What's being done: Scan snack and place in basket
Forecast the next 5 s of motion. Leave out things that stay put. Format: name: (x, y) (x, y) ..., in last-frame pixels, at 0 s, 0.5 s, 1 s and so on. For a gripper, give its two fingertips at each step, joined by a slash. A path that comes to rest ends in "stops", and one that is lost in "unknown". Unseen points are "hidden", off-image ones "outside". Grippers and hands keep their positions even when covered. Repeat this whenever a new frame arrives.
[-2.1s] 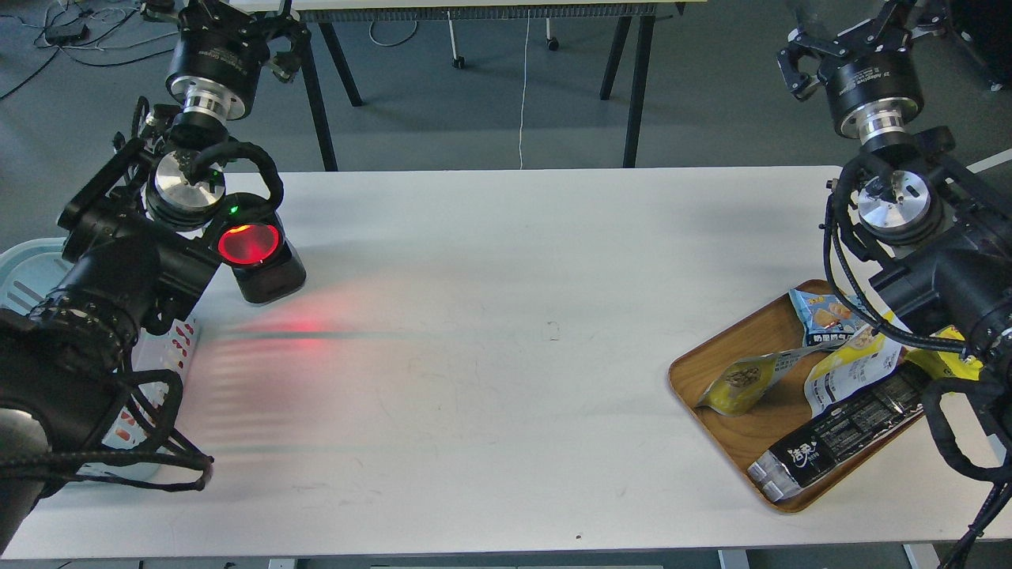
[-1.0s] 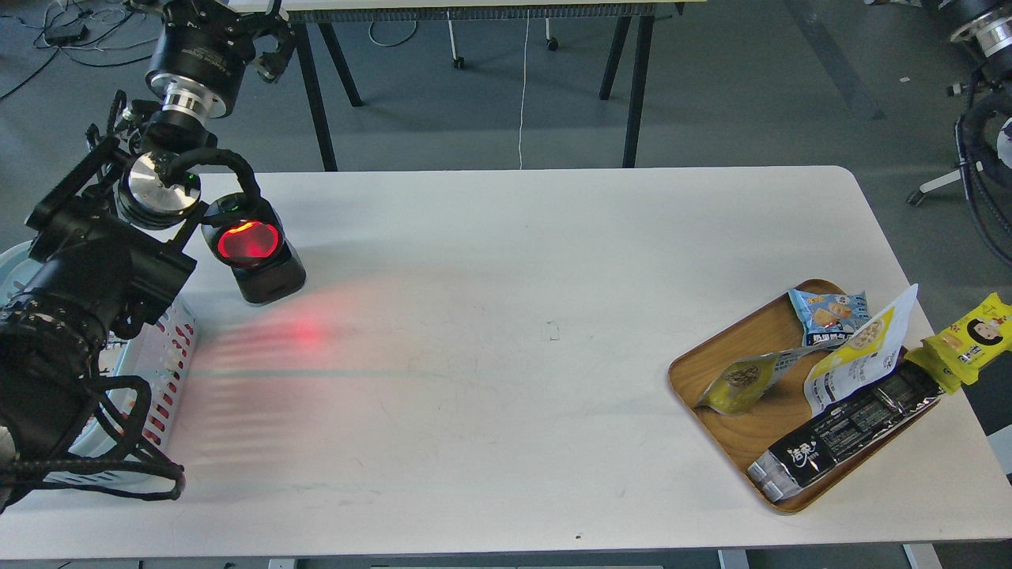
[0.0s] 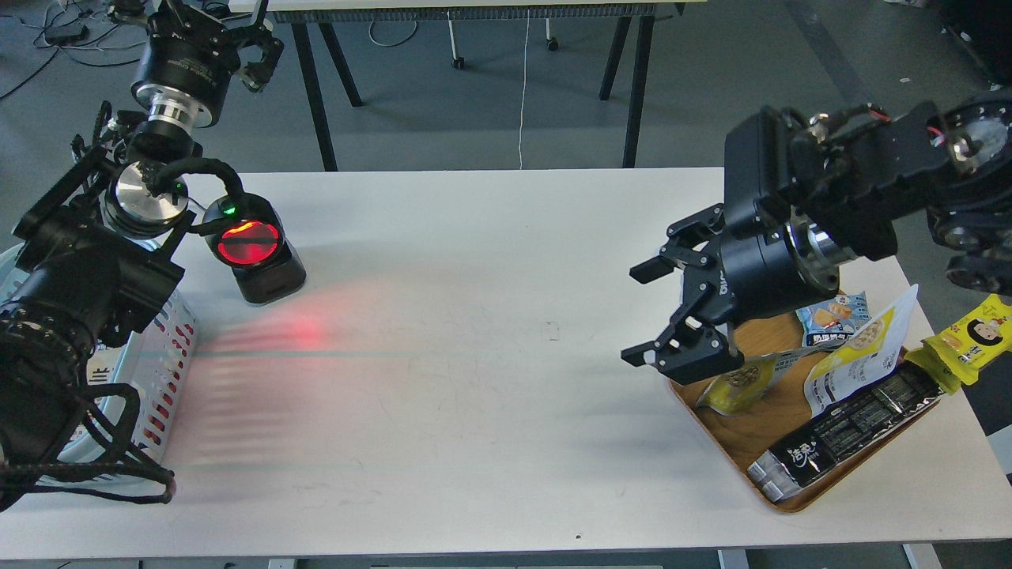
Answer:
yellow and white snack pouch: (756, 378) (756, 378) (753, 378) (739, 374) (649, 317) (558, 275) (490, 308) (461, 357) (464, 362) stops
robot's left gripper: outside/(272, 14) outside/(263, 21) outside/(264, 22) outside/(266, 22) outside/(272, 23) outside/(276, 24) outside/(276, 19) outside/(275, 15) outside/(269, 15) outside outside
robot's right gripper: (606, 347)/(621, 275) (731, 420)/(721, 353) (749, 381)/(746, 355) (746, 359)/(746, 358) (679, 271)/(679, 269) (563, 258)/(563, 256) (487, 308)/(487, 305) (469, 333)/(469, 323) (472, 337)/(471, 269) (528, 155)/(567, 105) outside/(719, 11)

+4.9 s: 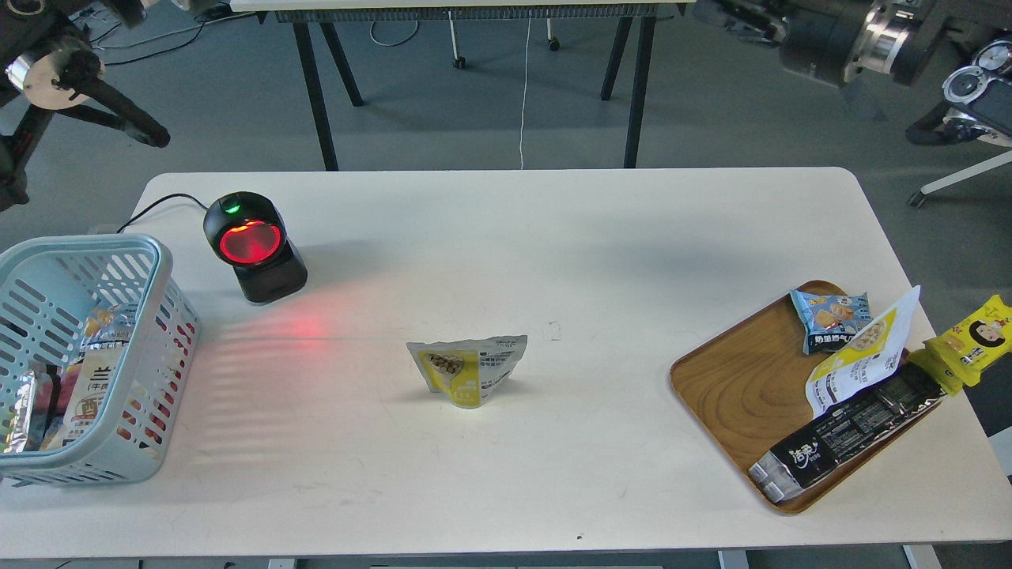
yellow and white snack pouch: (466, 367) (466, 367) (466, 367) (466, 367) (465, 365) (466, 373) (468, 369) (470, 365) (406, 328) (306, 271) (287, 262)
robot's left gripper: outside (517, 74)/(471, 52) (490, 312)/(470, 249) (468, 356)/(451, 296) (481, 366)/(467, 303) (476, 352)/(461, 300) (473, 353)/(468, 338) (467, 337)/(467, 337) (427, 286)/(427, 286) (293, 230)/(293, 230) (274, 227)/(274, 227)
robot's right gripper: outside/(695, 16) outside outside/(807, 45) (877, 8)/(799, 59) (878, 12)/(801, 63) (878, 11)/(801, 62) (883, 10)/(805, 62) (883, 12)/(805, 63) (891, 4)/(811, 56) outside/(812, 52) outside/(824, 50)

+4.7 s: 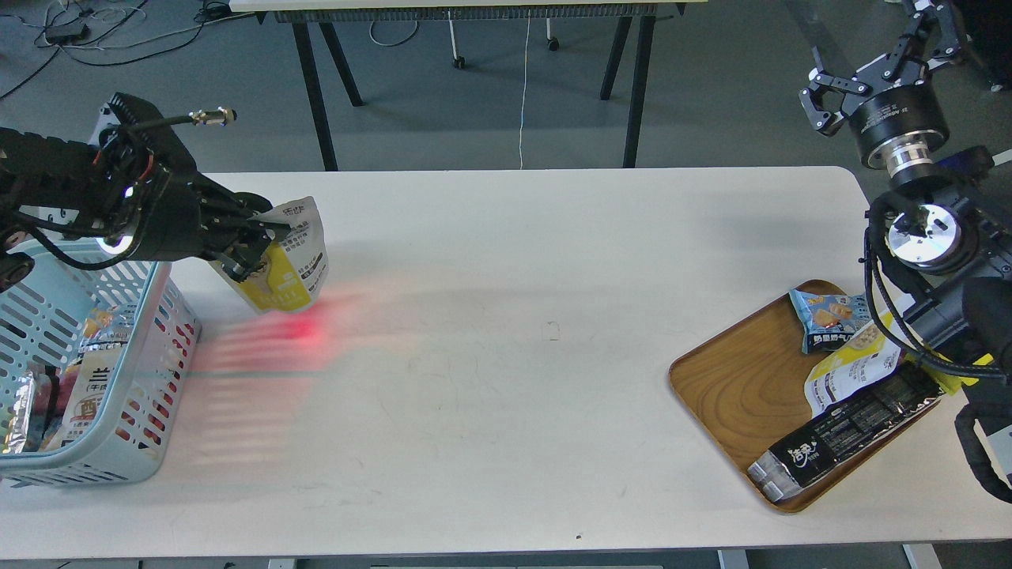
yellow and white snack pouch: (277, 258) (297, 266) (318, 274) (318, 271) (310, 278) (303, 284) (295, 266) (309, 278) (300, 269) (266, 227) (143, 182)
robot's left gripper: (272, 227)/(272, 227) (280, 229)/(280, 229) (311, 240)/(311, 240) (314, 238)/(314, 238) (303, 240)/(303, 240) (296, 255)/(296, 255) (289, 233)/(289, 233) (303, 242)/(303, 242) (292, 233)/(292, 233) (298, 231)/(298, 231) (102, 109)/(101, 108)
robot's right gripper: outside/(817, 51) outside/(824, 49) outside/(825, 49) outside/(824, 49) outside/(822, 49) outside/(823, 50) outside/(822, 49) outside/(821, 50) outside/(823, 49) outside/(824, 48) outside/(859, 42)

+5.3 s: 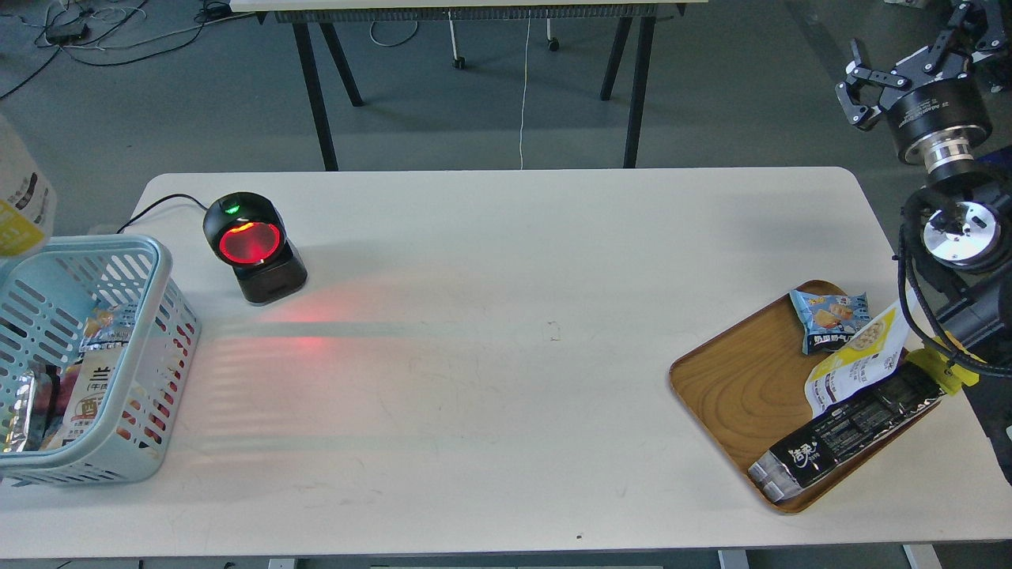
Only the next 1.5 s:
yellow and white snack pouch: (6, 191) (42, 234) (78, 277) (104, 308)
robot's left gripper: outside (15, 263)/outside (86, 109)/(31, 113) outside
robot's right gripper: outside/(856, 43) outside/(856, 43) outside/(867, 13) outside

